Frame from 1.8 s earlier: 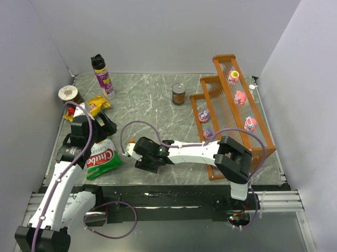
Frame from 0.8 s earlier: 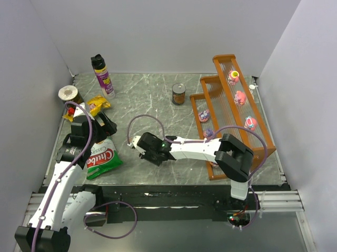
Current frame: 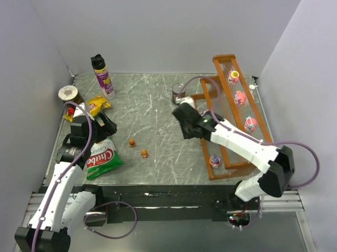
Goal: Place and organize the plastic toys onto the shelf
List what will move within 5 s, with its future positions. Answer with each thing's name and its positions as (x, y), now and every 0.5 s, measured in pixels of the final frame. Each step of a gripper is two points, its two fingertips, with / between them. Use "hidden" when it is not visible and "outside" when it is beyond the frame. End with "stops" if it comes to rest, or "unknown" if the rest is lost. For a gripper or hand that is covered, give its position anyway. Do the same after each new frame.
robot's right gripper: (187, 133)/(192, 131) (212, 130)/(217, 130) (224, 133)/(230, 134) (226, 135)/(231, 136) (227, 136)/(232, 137) (227, 138)/(232, 139) (226, 139)/(231, 140) (225, 139)/(231, 141) (225, 138)/(233, 141) (222, 137)/(233, 142) (221, 138)/(232, 142)

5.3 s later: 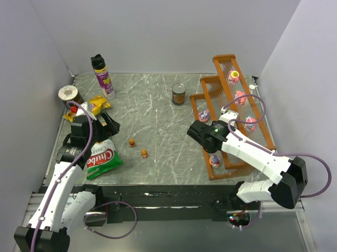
robot's left gripper: (103, 131)/(118, 124) (103, 131)/(118, 124) (105, 130)/(120, 123) (138, 128)/(150, 127) (188, 120)/(200, 130) (213, 120)/(221, 133) (219, 129)/(223, 144) (226, 128)/(229, 144) (230, 134)/(231, 147) (232, 138)/(235, 147) (233, 139)/(235, 144)
robot's right gripper: (219, 139)/(230, 143) (216, 142)/(229, 147) (210, 145)/(225, 146) (196, 125)/(211, 122) (193, 118)/(205, 110) (204, 119)/(216, 109) (206, 118)/(218, 109) (205, 118)/(219, 109) (204, 119)/(218, 111) (206, 121)/(220, 112) (206, 121)/(220, 113)

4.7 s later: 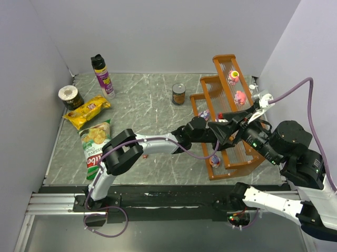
robot's left gripper: (233, 139)/(235, 146) (233, 138)/(235, 143) (236, 140)/(239, 145) (236, 141)/(239, 146) (235, 140)/(239, 146) (233, 138)/(240, 149) (224, 139)/(232, 153) (224, 136)/(227, 140) (226, 135)/(228, 137) (227, 139)/(228, 141) (228, 141)/(229, 143)

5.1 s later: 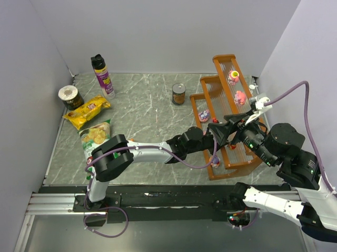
robot's left gripper: (228, 141)/(229, 143) (224, 135)/(226, 139) (188, 113)/(205, 123) (143, 132)/(161, 131) (134, 150)/(151, 148) (137, 153)/(153, 152) (140, 153)/(153, 151) (142, 152)/(149, 151) (147, 150)/(152, 150) (182, 125)/(186, 127) (213, 117)/(216, 121)
robot's right gripper: (207, 122)/(222, 115) (207, 122)/(223, 115) (205, 122)/(223, 115) (194, 128)/(212, 119) (191, 132)/(208, 122) (194, 132)/(212, 123) (196, 132)/(214, 124) (197, 133)/(215, 124) (198, 132)/(216, 124) (204, 132)/(222, 125) (213, 132)/(230, 124)

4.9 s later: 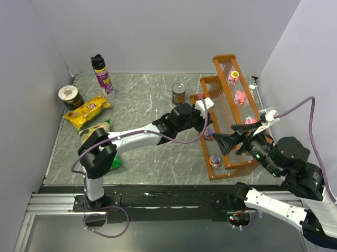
robot's left gripper: (210, 117)/(213, 121) (223, 118)/(226, 122) (224, 120)/(226, 125) (225, 120)/(226, 125) (225, 120)/(227, 126) (224, 117)/(228, 130) (214, 117)/(220, 133) (181, 117)/(195, 129) (132, 135)/(149, 132) (118, 141)/(127, 135) (123, 141)/(123, 141)
robot's right gripper: (212, 132)/(230, 124) (215, 132)/(233, 124) (215, 133)/(233, 125) (215, 133)/(233, 125) (215, 132)/(233, 125) (215, 132)/(233, 125) (216, 132)/(234, 125) (215, 132)/(234, 125) (208, 132)/(227, 125) (205, 132)/(223, 124) (205, 132)/(223, 124)

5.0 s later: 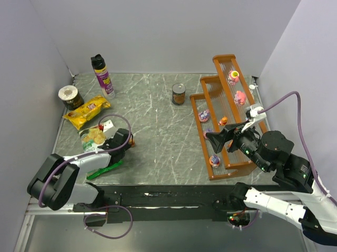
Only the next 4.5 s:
robot's left gripper: (123, 141)/(123, 141) (128, 144)/(128, 144) (133, 142)/(133, 142) (132, 148)/(138, 145) (130, 141)/(140, 138) (131, 140)/(140, 138) (134, 140)/(139, 139) (151, 116)/(156, 115) (191, 95)/(196, 97) (213, 97)/(217, 101)
robot's right gripper: (205, 132)/(223, 124) (204, 132)/(222, 125) (204, 132)/(222, 125) (203, 132)/(222, 125) (202, 132)/(221, 125) (203, 132)/(221, 125) (203, 132)/(222, 125) (206, 132)/(225, 125) (212, 132)/(231, 125) (215, 132)/(234, 125)

